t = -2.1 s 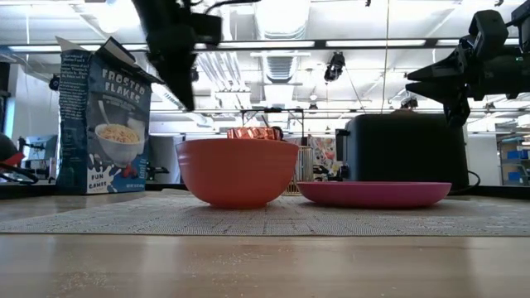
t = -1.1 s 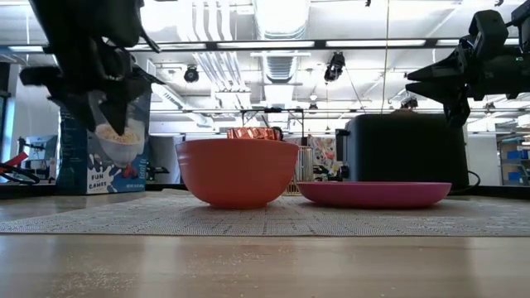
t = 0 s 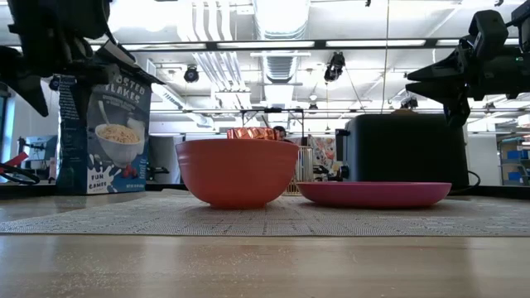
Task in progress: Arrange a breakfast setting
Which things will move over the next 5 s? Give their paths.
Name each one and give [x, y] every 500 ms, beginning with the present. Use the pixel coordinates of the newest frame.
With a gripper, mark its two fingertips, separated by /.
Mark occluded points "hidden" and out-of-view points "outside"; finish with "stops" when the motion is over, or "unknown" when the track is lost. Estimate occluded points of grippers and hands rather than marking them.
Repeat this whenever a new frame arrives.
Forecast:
blue Frosted Flakes cereal box: [105, 123] [105, 123] [106, 123] [108, 123] [114, 123] [115, 123] [115, 123] [115, 123] [115, 123] [116, 123] [127, 123]
robot's left gripper: [48, 115]/[82, 118] [56, 111]/[90, 114] [68, 115]/[97, 121] [91, 118]/[118, 123] [108, 120]/[133, 122] [84, 125]/[113, 127] [78, 125]/[112, 129] [85, 125]/[118, 129] [90, 134]/[122, 138] [96, 134]/[126, 141] [112, 134]/[127, 138]

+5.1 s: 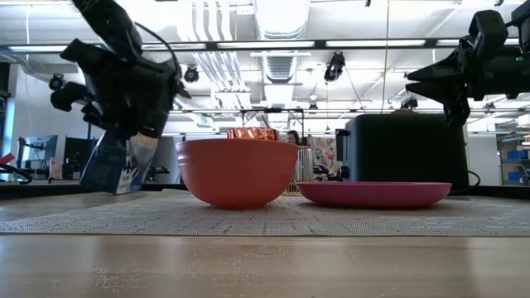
blue Frosted Flakes cereal box: [130, 123] [139, 122] [135, 107] [133, 81] [114, 46] [91, 24] [80, 7] [89, 1] [101, 4] [113, 9] [127, 3]
robot's left gripper: [117, 133]/[128, 137] [126, 132]/[129, 133] [125, 110]/[126, 110] [114, 76]/[115, 76] [91, 24]/[91, 23] outside outside outside outside outside outside

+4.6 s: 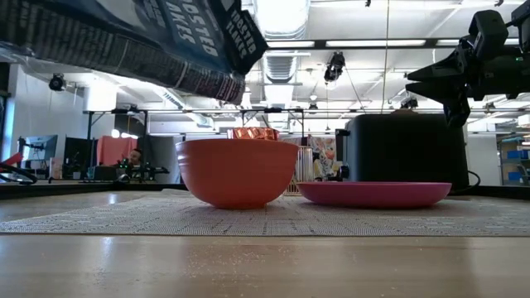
blue Frosted Flakes cereal box: [116, 10] [130, 2] [153, 0] [148, 8] [145, 17] [149, 13] [155, 10] [153, 14] [154, 17] [153, 19] [138, 31]

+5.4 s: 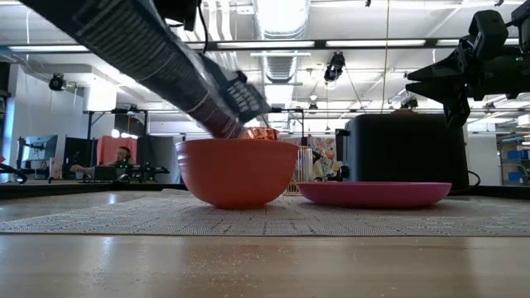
blue Frosted Flakes cereal box: [128, 35] [125, 34] [120, 33] [121, 31] [118, 29] [118, 30] [113, 31] [123, 32] [124, 30] [122, 28] [119, 29]

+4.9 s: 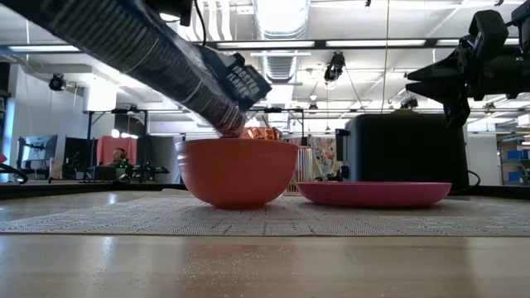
blue Frosted Flakes cereal box: [120, 26] [113, 38] [104, 55] [87, 55] [104, 56] [124, 83] [114, 98] [94, 111] [94, 114] [96, 118] [96, 118]
robot's left gripper: outside outside [78, 2]/[80, 1] [46, 4]/[47, 2] [74, 19]/[74, 18] [97, 57]/[98, 56] [93, 97]/[95, 97] [81, 119]/[82, 118] [81, 122]/[82, 122] [82, 123]/[86, 123] [78, 126]/[87, 126]

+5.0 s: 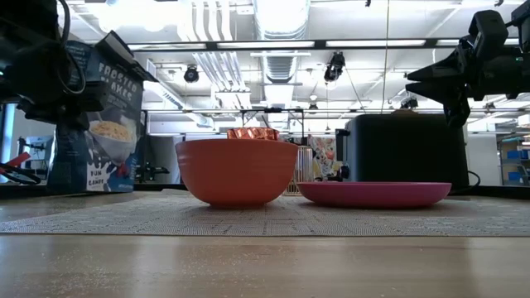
robot's left gripper: [78, 126]/[87, 126] [76, 125]/[99, 123] [74, 120]/[99, 118] [109, 91]/[121, 79] [158, 21]/outside outside [168, 5]/outside [169, 22]/[171, 12] [170, 33]/[174, 26] [177, 41]/[181, 34] [177, 43]/[180, 36]
robot's right gripper: [409, 81]/[408, 88] [409, 81]/[408, 88] [409, 81]/[408, 88] [409, 81]/[408, 88] [409, 81]/[408, 88] [409, 81]/[408, 88] [409, 56]/[407, 64] [405, 33]/[405, 41] [419, 58]/[426, 64] [407, 63]/[412, 60] [420, 94]/[422, 88]

